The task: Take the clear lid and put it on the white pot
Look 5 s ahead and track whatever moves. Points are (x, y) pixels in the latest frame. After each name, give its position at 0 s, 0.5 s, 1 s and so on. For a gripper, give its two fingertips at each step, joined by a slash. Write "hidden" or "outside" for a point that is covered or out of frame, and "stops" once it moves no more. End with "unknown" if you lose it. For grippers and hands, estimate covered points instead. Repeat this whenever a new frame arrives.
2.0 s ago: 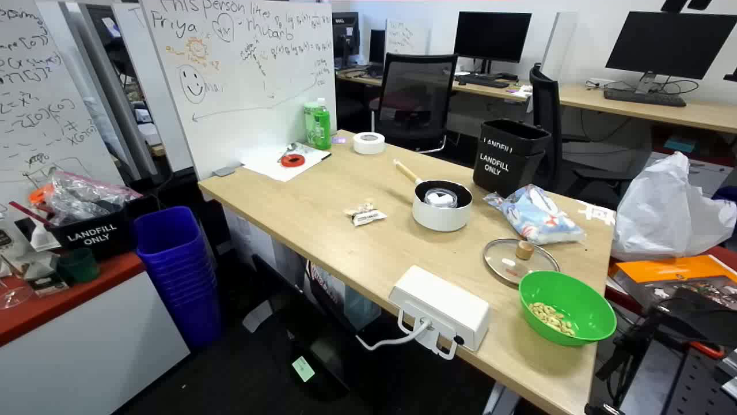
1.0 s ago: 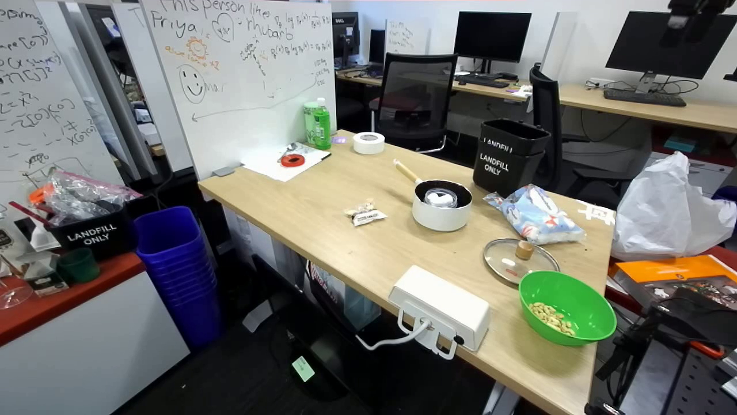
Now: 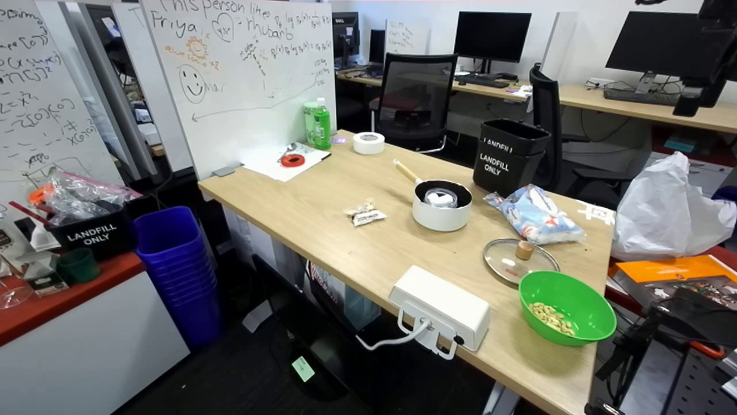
gripper: (701, 105)/(684, 114) (657, 166)/(642, 172) (620, 211)/(598, 217) (612, 213)/(589, 218) (566, 226)/(534, 229) (550, 232)/(512, 231) (551, 234)/(512, 232) (544, 241)/(502, 233) (541, 240)/(500, 232) (549, 247)/(507, 236) (547, 253)/(508, 239)

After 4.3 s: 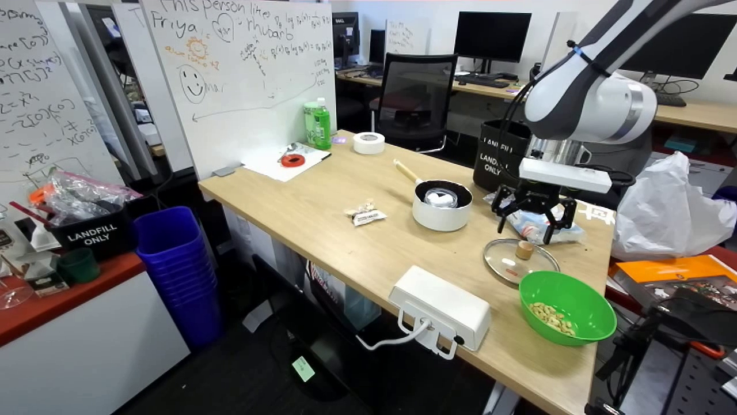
clear glass lid with wooden knob: (521, 262) (521, 262) (521, 262) (520, 261) (515, 258) (505, 242) (493, 222) (481, 201) (469, 195) (463, 194) (459, 182)
gripper: (543, 242)/(501, 233) (551, 251)/(511, 238) (543, 256)/(506, 241) (533, 255)/(507, 242) (525, 253)/(511, 246) (524, 250)/(510, 243) (516, 225)/(501, 217) (497, 197)/(482, 190) (475, 188)/(460, 182) (474, 188)/(459, 182) (470, 178)/(456, 172)

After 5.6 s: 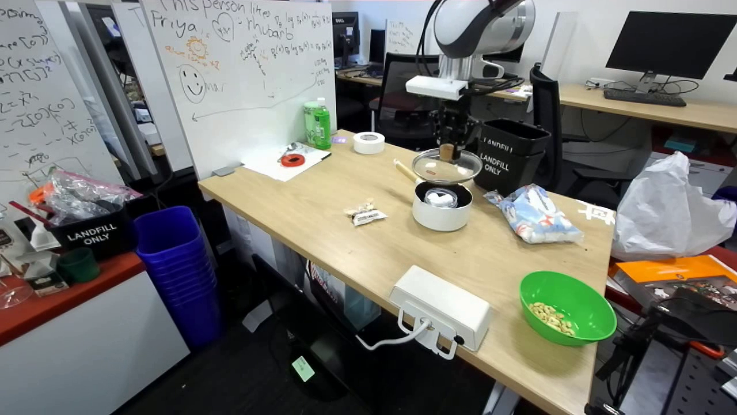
clear glass lid with wooden knob: (447, 165) (440, 165) (436, 167) (438, 170) (441, 181) (442, 187) stops
gripper: (455, 159)/(443, 154) (448, 160)/(438, 157) (444, 160)/(437, 156) (445, 167)/(439, 162) (449, 177)/(443, 172) (447, 184)/(442, 179) (449, 185)/(442, 180) (456, 184)/(442, 174) (459, 183)/(444, 173) (458, 186)/(442, 176) (453, 188)/(442, 181)

